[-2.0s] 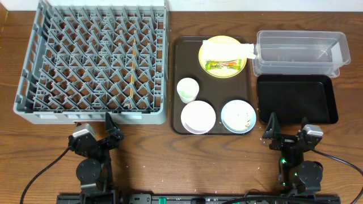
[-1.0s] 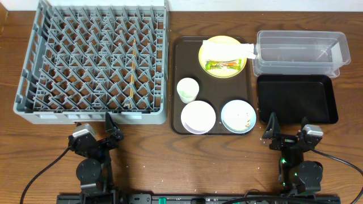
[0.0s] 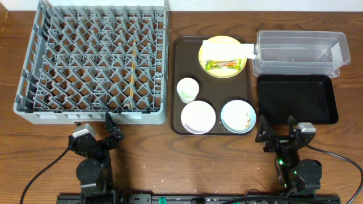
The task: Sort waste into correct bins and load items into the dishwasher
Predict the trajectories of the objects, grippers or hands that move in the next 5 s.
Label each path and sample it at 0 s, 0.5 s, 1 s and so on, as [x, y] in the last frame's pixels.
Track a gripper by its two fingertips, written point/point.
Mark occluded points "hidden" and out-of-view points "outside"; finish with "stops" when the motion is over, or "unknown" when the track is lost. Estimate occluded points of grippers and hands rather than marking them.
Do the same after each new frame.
green and orange snack wrapper: [223, 65] [223, 65] [223, 65] [223, 65] [223, 65] [223, 66] [226, 62] [241, 55] [272, 59] [291, 61] [291, 60]
right gripper: [263, 116]/[292, 116] [245, 93]/[265, 88] [228, 70]/[239, 60] [210, 46]/[213, 32] [213, 50]/[226, 57] [215, 61]/[224, 67] [222, 60]/[226, 62] [239, 49]/[245, 53] [270, 42]/[281, 55] [275, 39]/[290, 57] [241, 44]/[255, 57]

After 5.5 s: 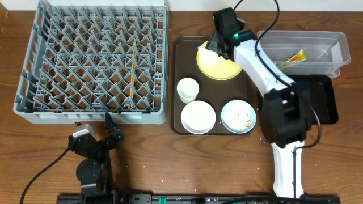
white paper napkin: [225, 48] [226, 45] [231, 34] [272, 40] [291, 54] [294, 57] stops
light blue bowl: [238, 116] [238, 116] [238, 116] [238, 116] [238, 116] [238, 116] [238, 116] [239, 117] [242, 117] [240, 109] [253, 100]
rice and food scraps: [239, 117] [239, 117] [239, 117] [239, 117] [239, 117] [239, 117] [239, 117] [239, 118] [242, 118] [240, 112] [254, 103]
right gripper: [208, 48]/[222, 57] [216, 51]/[222, 54] [227, 39]/[231, 41] [271, 38]/[274, 42] [282, 42]/[294, 54] [250, 61]/[262, 68] [226, 98]/[238, 100] [220, 115]/[231, 115] [225, 118]/[230, 117] [225, 110]/[229, 110] [239, 99]/[243, 99]

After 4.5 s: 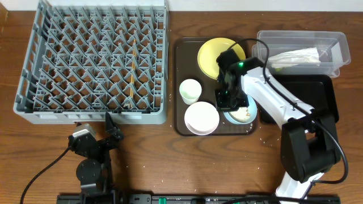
light blue bowl: [240, 109] [255, 99] [276, 88] [283, 87] [291, 86] [295, 86] [295, 88] [294, 89] [294, 88] [294, 86] [286, 85]
rice and food scraps: [240, 112] [256, 102] [276, 95] [280, 99] [284, 104] [287, 107] stops
right gripper: [225, 110]/[229, 110] [241, 97]/[245, 98] [266, 83]/[269, 85] [277, 83]/[280, 83] [288, 82]/[291, 80] [295, 81]/[298, 79] [294, 82]/[297, 80] [293, 82]/[296, 81] [293, 82]/[296, 80] [294, 81]/[297, 78] [282, 80]/[285, 78]

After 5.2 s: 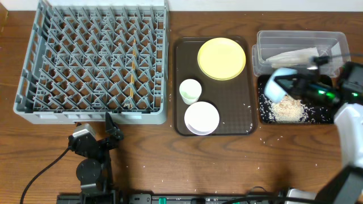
light blue bowl: [280, 84] [247, 83] [242, 99] [235, 104] stops
white cup: [191, 91] [191, 91] [191, 91] [191, 91] [191, 91] [191, 91] [191, 91] [192, 90] [195, 82] [195, 79] [195, 78]
right gripper: [275, 79]/[277, 78] [232, 84]/[235, 85] [225, 101]/[229, 101] [218, 106]/[224, 106] [216, 95]/[225, 95] [208, 88]/[219, 88] [197, 88]/[207, 90] [198, 90]/[202, 90] [202, 83]/[205, 83] [202, 80]/[206, 81] [202, 79]/[206, 80]

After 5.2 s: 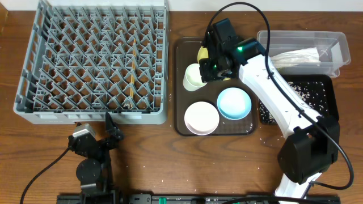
white cup: [195, 77] [196, 77] [196, 76] [201, 75] [209, 62] [208, 62] [208, 62] [206, 62] [198, 61] [193, 63] [193, 66]
left gripper: [77, 123]/[107, 113] [77, 123]/[107, 113] [77, 123]/[107, 113] [77, 123]/[107, 113] [77, 123]/[107, 113] [77, 123]/[107, 113] [77, 123]/[107, 113] [77, 123]/[107, 113] [77, 123]/[107, 113] [76, 123]/[106, 113] [84, 119]/[113, 112]
right gripper: [202, 79]/[206, 79] [203, 78]/[206, 79] [203, 78]/[206, 79] [209, 74]/[212, 75] [220, 59]/[222, 62] [218, 60]/[221, 63] [218, 60]/[221, 63] [217, 59]/[219, 63] [209, 58]/[211, 61] [204, 59]/[206, 62] [203, 62]/[205, 65]

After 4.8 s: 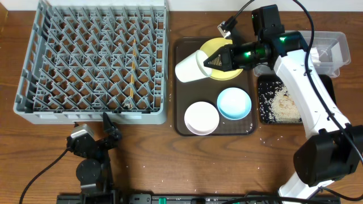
white cup: [193, 66] [192, 66] [191, 63] [189, 60] [180, 67] [163, 77] [160, 83] stops
left gripper: [75, 123]/[104, 113] [95, 110]/[123, 106] [130, 78]/[146, 86] [154, 79]/[155, 102] [157, 77]/[158, 94] [158, 81]/[159, 96] [159, 82]/[157, 97] [159, 83]/[157, 97] [159, 83]/[155, 95] [159, 81]/[155, 92] [158, 79]/[155, 90]
right gripper: [204, 62]/[205, 66] [202, 61]/[204, 65] [202, 58]/[203, 62] [199, 55]/[200, 59] [191, 60]/[192, 63] [174, 68]/[175, 72] [171, 72]/[172, 76] [172, 73]/[173, 79] stops

